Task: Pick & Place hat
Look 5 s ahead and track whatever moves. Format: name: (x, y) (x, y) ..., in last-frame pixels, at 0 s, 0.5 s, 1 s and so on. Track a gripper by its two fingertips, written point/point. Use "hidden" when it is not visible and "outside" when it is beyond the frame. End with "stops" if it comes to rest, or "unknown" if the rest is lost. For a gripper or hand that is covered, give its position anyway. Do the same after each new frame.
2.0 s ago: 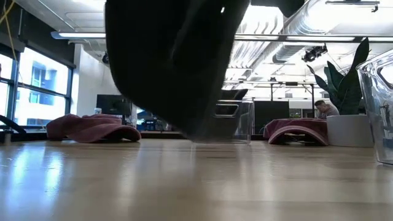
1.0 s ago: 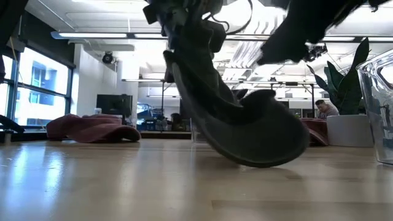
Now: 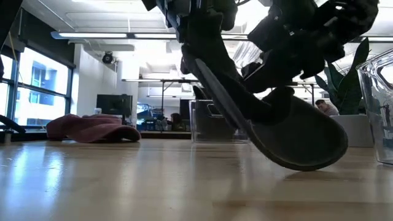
black baseball cap: (258, 112) (247, 123) (239, 129) (244, 120) (251, 125) (248, 133) (246, 135) (246, 135) (244, 135) (240, 133) (241, 132)
robot's left gripper: (229, 69)/(229, 68) (185, 104)/(193, 100) (215, 99)/(220, 98) (217, 128)/(218, 128) (235, 98)/(236, 98) (241, 131)/(242, 131) (237, 119)/(238, 119) (232, 113)/(233, 114) (237, 116)/(238, 117) (238, 147)/(238, 147) (230, 132)/(230, 132)
robot's right gripper: (237, 90)/(229, 93) (238, 112)/(238, 113) (244, 117)/(244, 118) (255, 91)/(255, 92) (260, 101)/(260, 101) (265, 96)/(265, 100) (277, 105)/(275, 108) (302, 104)/(296, 105) (296, 126)/(283, 121) (294, 126)/(292, 125) (292, 119)/(290, 118)

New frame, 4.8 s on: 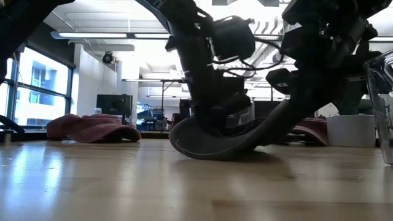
black baseball cap: (238, 133) (244, 131) (248, 130) (247, 130) (258, 135) (258, 135) (253, 129) (233, 99) (208, 40) (221, 77) (219, 98)
robot's left gripper: (219, 145)/(220, 145) (244, 138)/(245, 138) (238, 121)/(239, 121) (204, 97)/(205, 97) (203, 103)/(204, 103) (167, 117)/(167, 118) (102, 126)/(102, 127) (103, 138)/(103, 139) stops
robot's right gripper: (293, 122)/(293, 122) (290, 105)/(288, 105) (294, 105)/(291, 104) (293, 95)/(285, 99) (265, 73)/(268, 86) (273, 141)/(278, 149) (265, 144)/(265, 145) (227, 65)/(228, 65) (212, 10)/(213, 10) (220, 45)/(221, 45) (214, 80)/(215, 80)

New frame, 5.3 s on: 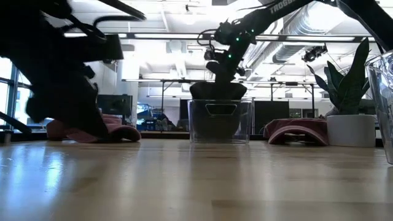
robot's left gripper: (110, 136)/(111, 137) (113, 142)/(113, 142) (113, 143)/(113, 144) (114, 143)/(114, 144) (112, 144)/(113, 145) (112, 145)/(113, 145) (112, 145)/(112, 145) (111, 145)/(112, 146) (109, 147)/(109, 147) (68, 112)/(68, 113) (100, 94)/(104, 101)
robot's right gripper: (214, 89)/(217, 89) (217, 84)/(224, 84) (216, 83)/(219, 84) (221, 86)/(222, 86) (220, 80)/(226, 80) (201, 80)/(205, 82) (202, 90)/(203, 90) (223, 93)/(224, 93) (221, 70)/(221, 70) (188, 69)/(189, 69) (209, 58)/(209, 59)

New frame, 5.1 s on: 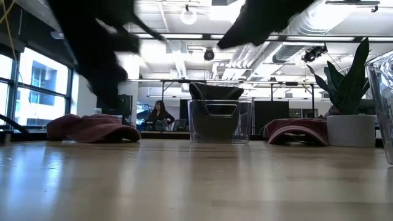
maroon baseball cap: (92, 128) (94, 128) (99, 128) (133, 81) (176, 28) hidden (212, 3) hidden hidden hidden (228, 7)
robot's left gripper: (111, 98)/(117, 108) (113, 121)/(117, 138) (106, 130)/(106, 132) (114, 56)/(114, 56) outside outside outside outside outside outside (196, 11)/outside
robot's right gripper: (220, 47)/(220, 48) outside outside outside outside outside outside outside outside outside (250, 4)/(251, 4)

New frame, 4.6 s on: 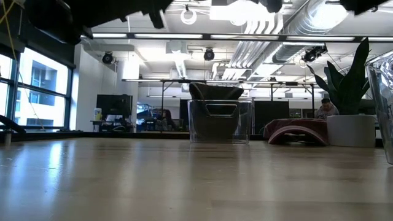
maroon baseball cap: hidden (228, 7) (221, 14) (220, 29) (222, 57) (223, 53) (226, 58) (230, 62) (232, 62) (233, 55) (234, 54)
robot's left gripper: outside (194, 8)/outside (192, 8)/(206, 10) (203, 44)/(203, 43) (198, 91)/(198, 91) (199, 84)/(199, 84) (199, 89)/(199, 89) (207, 80)/(207, 80) (207, 77)/(207, 77) (206, 72)/(206, 72) (203, 69)/(203, 69)
robot's right gripper: outside (253, 9)/(253, 9) (239, 27)/(239, 27) (242, 40)/(243, 42) (283, 43)/(281, 53) (265, 8)/(266, 10) (263, 24)/(263, 24) (230, 61)/(230, 61) (232, 61)/(232, 61) (234, 48)/(234, 48) (234, 61)/(234, 61)

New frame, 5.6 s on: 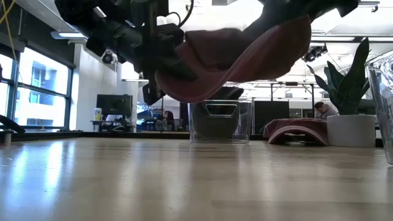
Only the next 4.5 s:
maroon baseball cap: (236, 59) (235, 63) (229, 61) (227, 62) (229, 63) stops
robot's left gripper: (196, 79)/(196, 79) (193, 83)/(193, 83) (192, 80)/(192, 80) (191, 83)/(191, 83) (189, 84)/(189, 84) (190, 85)/(190, 85) (194, 80)/(194, 80) (201, 68)/(201, 68) (201, 82)/(201, 82) (203, 83)/(203, 83)
robot's right gripper: (236, 39)/(236, 40) (243, 19)/(243, 19) (229, 62)/(229, 62) (243, 45)/(243, 45) (291, 69)/(291, 69) (247, 45)/(247, 45) (241, 44)/(241, 44) (227, 42)/(227, 42) (229, 34)/(229, 34) (262, 29)/(261, 37)

